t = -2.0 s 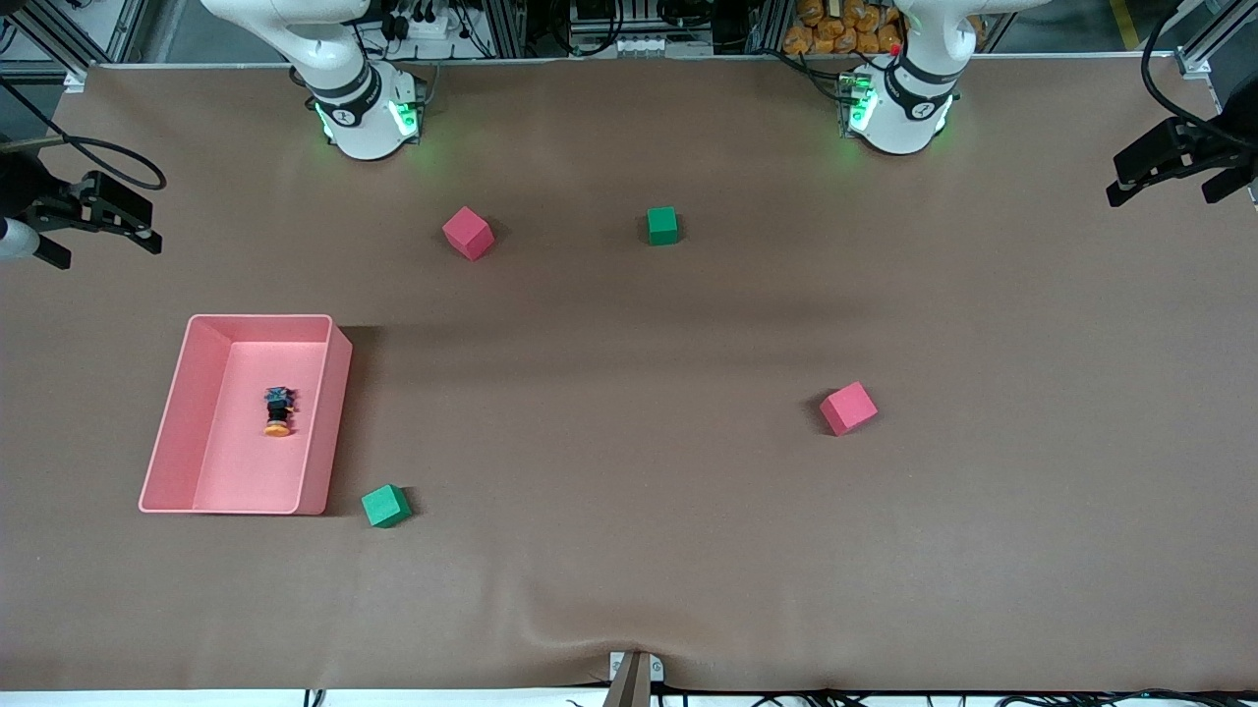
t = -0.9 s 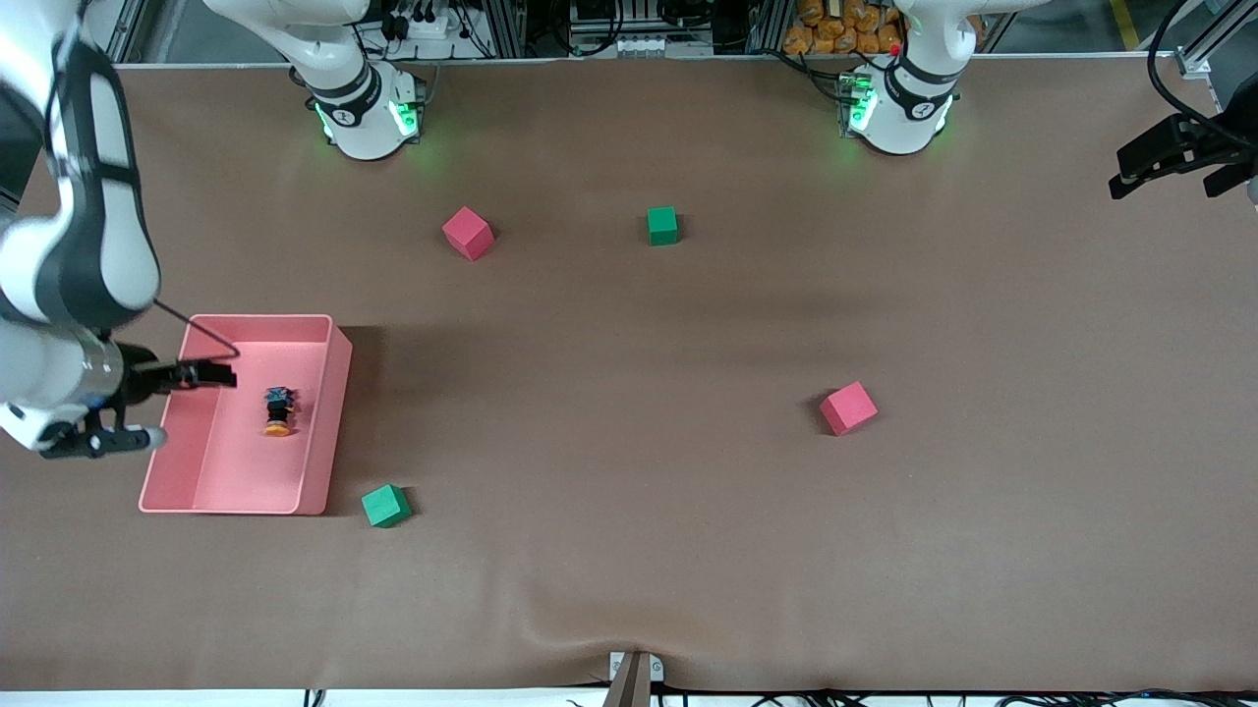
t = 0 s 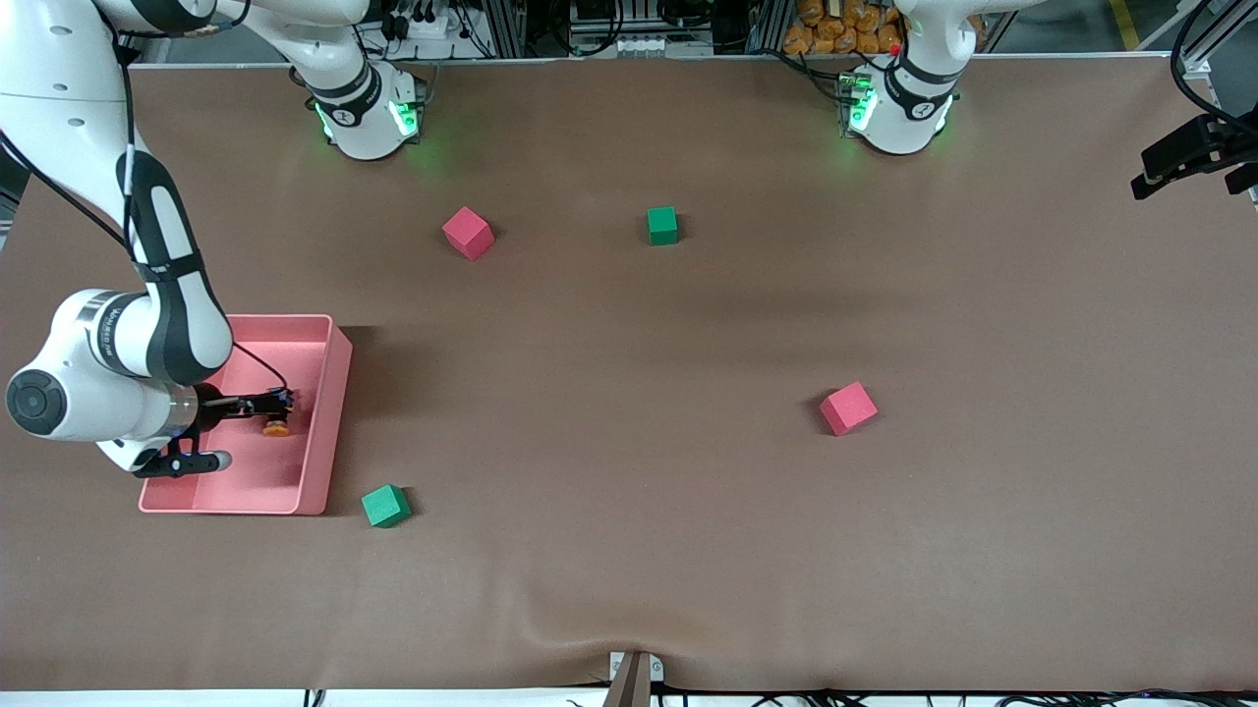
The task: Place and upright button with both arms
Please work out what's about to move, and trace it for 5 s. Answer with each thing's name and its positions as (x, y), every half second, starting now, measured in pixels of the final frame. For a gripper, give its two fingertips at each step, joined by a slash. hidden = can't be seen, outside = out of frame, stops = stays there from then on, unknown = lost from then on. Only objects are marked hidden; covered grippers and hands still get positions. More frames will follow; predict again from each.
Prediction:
black push button with orange cap: (279, 410) (279, 410) (275, 410) (292, 402) (328, 394) (529, 387) (673, 354) (682, 355) stops
robot's left gripper: (1137, 193)/(1226, 186) (1135, 188)/(1224, 182) (1138, 182)/(1226, 175) (1156, 180)/(1246, 171) (1153, 191)/(1242, 183) (1140, 206)/(1227, 199) (1127, 209)/(1212, 202) (1114, 215)/(1196, 211) (1086, 245)/(1166, 244) (996, 282)/(1069, 290) (859, 323)/(924, 340)
robot's right gripper: (224, 411)/(275, 406) (243, 411)/(291, 408) (261, 410)/(290, 407) (236, 404)/(259, 401) (323, 389)/(349, 388) (522, 379)/(548, 375) (652, 363)/(675, 358) (675, 353)/(697, 347) (668, 364)/(703, 355) (571, 386)/(629, 381) (357, 374)/(422, 388)

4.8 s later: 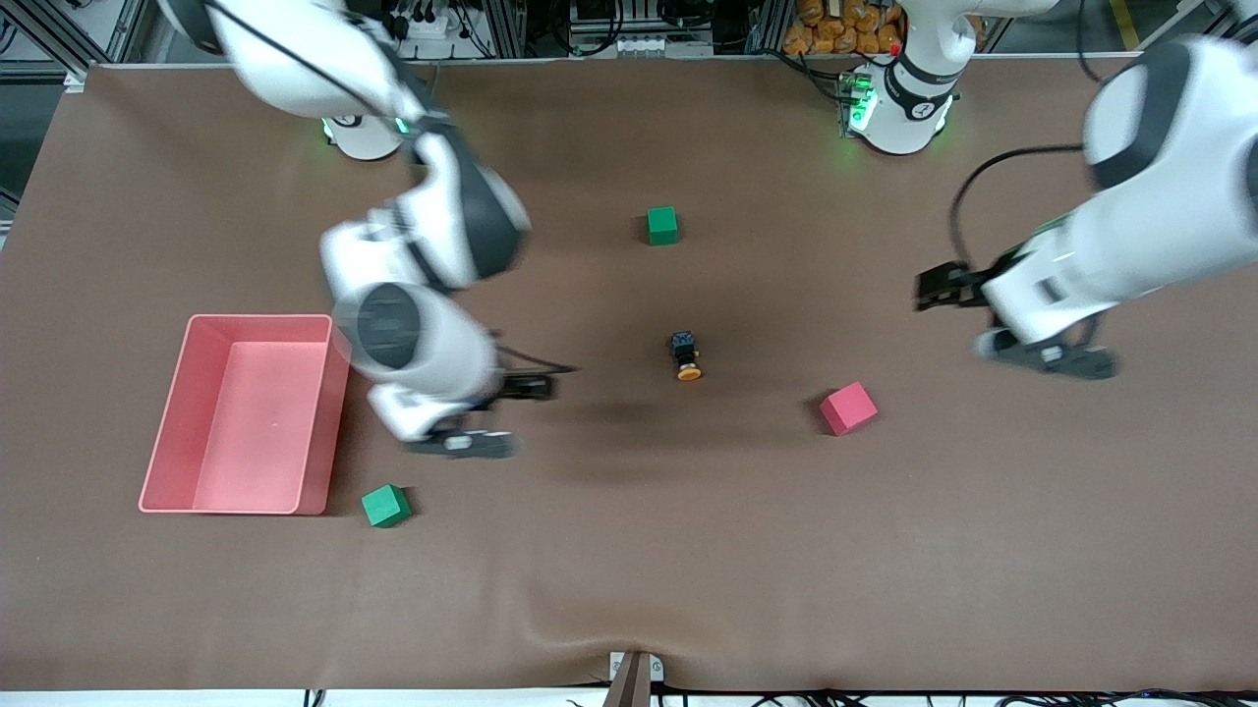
robot's left gripper: (916, 307)/(985, 321) (816, 332)/(878, 350) (742, 358)/(798, 365) (678, 354)/(732, 358) (663, 353)/(714, 360) (669, 353)/(715, 360) (669, 353)/(710, 355) (672, 350)/(701, 351) (665, 343)/(687, 344) (674, 369)/(699, 368) (745, 380)/(773, 377)
robot's right gripper: (468, 390)/(531, 394) (267, 358)/(330, 380) (173, 339)/(240, 358) (106, 297)/(177, 309) (109, 263)/(180, 272) (92, 269)/(167, 269) (80, 264)/(158, 265) stops

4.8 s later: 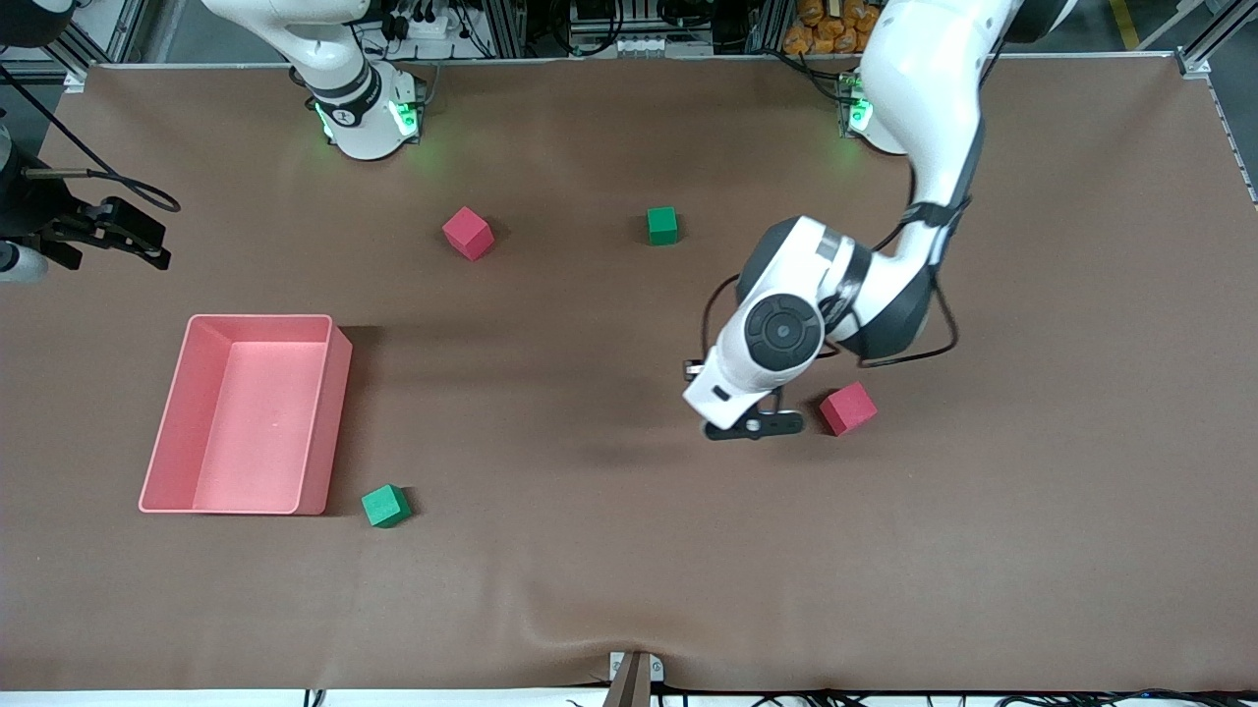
black push button with orange cap: hidden hidden hidden hidden hidden hidden (705, 509) (668, 482) (631, 426) (627, 407) (623, 389)
robot's left gripper: (710, 377)/(736, 375) (822, 406)/(850, 400) (910, 446)/(939, 439) (918, 466)/(948, 462) (830, 481)/(859, 480) (718, 477)/(747, 478) (686, 507)/(715, 510) (652, 493)/(681, 493) (621, 442)/(647, 440) (611, 406)/(635, 401) (611, 402)/(634, 397)

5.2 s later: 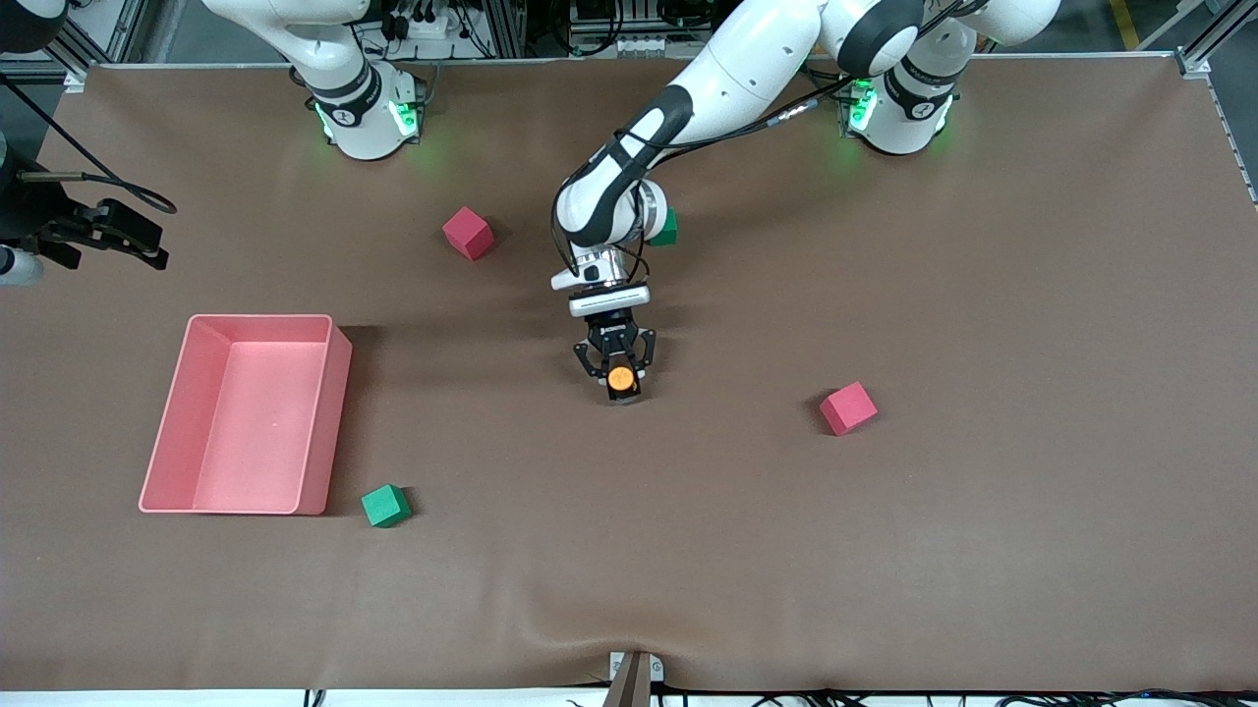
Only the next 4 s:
robot's left gripper: (613, 400)/(636, 395) (615, 396)/(638, 391) (611, 395)/(645, 387) (579, 351)/(624, 332) (565, 292)/(614, 264) (694, 325)/(753, 287) (889, 383)/(958, 353) (1062, 326)/(1146, 319) (1052, 245)/(1140, 244)

